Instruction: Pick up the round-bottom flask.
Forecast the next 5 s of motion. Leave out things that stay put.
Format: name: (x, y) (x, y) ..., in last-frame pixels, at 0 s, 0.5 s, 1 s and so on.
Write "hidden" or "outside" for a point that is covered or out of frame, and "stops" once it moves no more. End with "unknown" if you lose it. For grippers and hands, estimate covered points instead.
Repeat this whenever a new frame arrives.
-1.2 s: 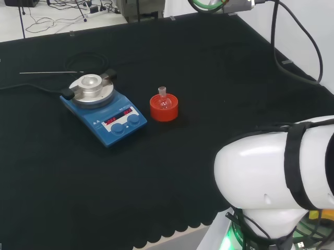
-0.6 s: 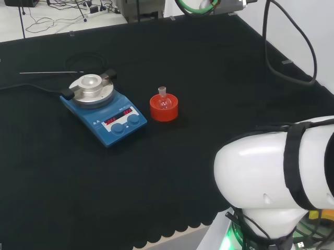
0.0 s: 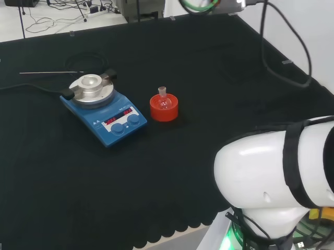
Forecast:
robot's hand: outside outside outside (191, 25) (188, 47) (184, 61) (180, 71) (173, 77) (171, 79) (168, 87) (167, 88)

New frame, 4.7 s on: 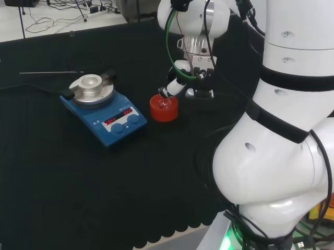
robot's hand: (167, 89) (166, 89) (165, 90) (164, 89) (166, 91) (163, 92) stops

